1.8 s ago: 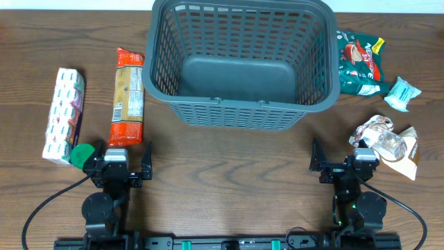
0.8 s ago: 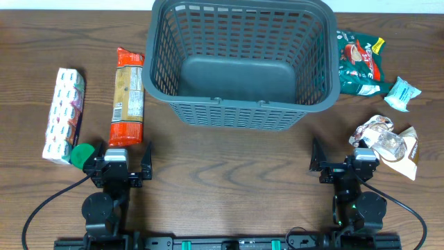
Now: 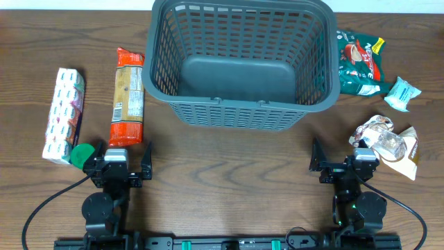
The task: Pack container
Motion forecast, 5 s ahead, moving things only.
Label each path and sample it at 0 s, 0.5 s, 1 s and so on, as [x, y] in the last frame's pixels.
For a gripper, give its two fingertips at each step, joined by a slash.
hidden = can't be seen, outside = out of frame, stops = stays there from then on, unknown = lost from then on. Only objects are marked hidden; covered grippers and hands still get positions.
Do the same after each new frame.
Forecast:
robot's right gripper: [319, 139]/[356, 141] [319, 139]/[356, 141] [323, 139]/[358, 143] [381, 79]/[425, 95] [416, 20]/outside [400, 27]/[443, 35] [401, 20]/outside [373, 42]/[407, 48] [356, 37]/[390, 38] [342, 58]/[373, 59] [336, 67]/[364, 70]

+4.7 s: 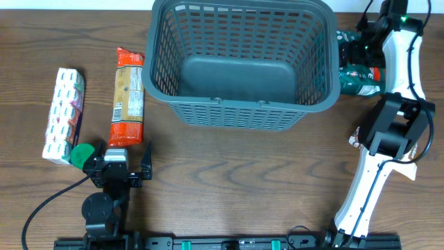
green Nescafe coffee bag: [361, 63] [361, 63] [361, 63] [361, 63] [369, 57] [397, 33] [342, 27] [303, 29] [288, 44] [275, 57] [271, 66]
robot's right gripper: [338, 64]/[367, 66] [335, 67]/[364, 70] [337, 68]/[363, 71] [352, 70]/[353, 71] [356, 72]/[357, 72] [415, 28]/[417, 28] outside [309, 25]/[312, 25] [289, 53]/[291, 52] [283, 58]/[285, 58] [277, 65]/[279, 65]

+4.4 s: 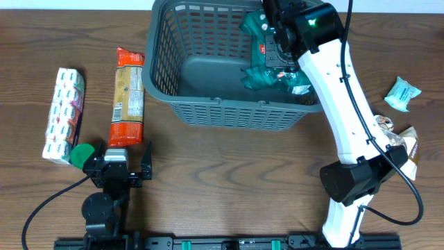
green Nescafe coffee bag: [276, 56] [272, 64] [268, 73] [264, 81] stops
robot's right gripper: [285, 57]/[287, 57] [277, 65]/[279, 65] [263, 66]/[295, 64] [322, 38]/[362, 43] [426, 64]/outside [405, 121]/[407, 153] [406, 144]/[397, 169] [417, 127]/[408, 154] [415, 121]/[405, 149] [391, 138]/[382, 164] [385, 151]/[385, 152]

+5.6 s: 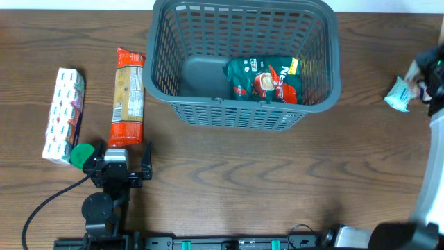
brown and white snack pouch: [427, 71] [340, 29] [279, 35] [273, 55] [269, 71] stops
robot's right gripper: [438, 51]/[439, 52] [332, 7]/[334, 7] [287, 44]/[288, 44] [263, 49]/[300, 48] [366, 17]/[410, 35] [411, 42]/[442, 70] [403, 67]/[428, 92] [407, 91]/[430, 116] [394, 94]/[418, 116] [396, 90]/[416, 107] [381, 95]/[404, 112]

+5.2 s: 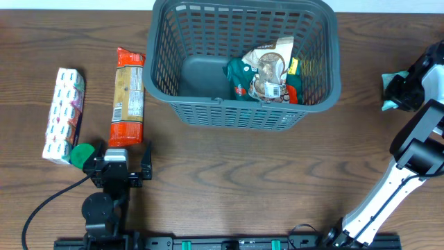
small light teal packet: [395, 90] [386, 91] [383, 49] [380, 14] [301, 30] [296, 73] [295, 78] stops
grey plastic basket: [241, 64] [241, 64] [241, 64] [241, 64] [241, 64] [248, 64] stops
robot's right gripper: [389, 102]/[393, 104] [381, 102]/[381, 102] [387, 58]/[387, 58] [363, 33]/[363, 33] [308, 57]/[308, 57] [290, 67]/[310, 65] [281, 65]/[316, 62] [377, 25]/[434, 37] outside [439, 63]/outside [438, 63]/outside

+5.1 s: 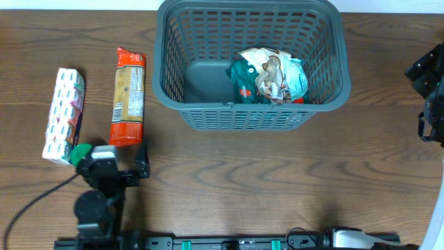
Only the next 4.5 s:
orange spaghetti pack: [128, 97] [128, 97] [128, 97] [128, 97] [128, 97] [128, 97] [128, 97] [122, 88] [109, 67] [96, 45]
robot's left gripper: [96, 142]/[136, 139] [83, 101]/[126, 99] [85, 88]/[126, 87] [92, 85]/[127, 84] [104, 90]/[136, 89] [113, 94]/[144, 96] [112, 99]/[142, 100] [120, 102]/[139, 102] [127, 98]/[129, 98] [95, 49]/[96, 49]

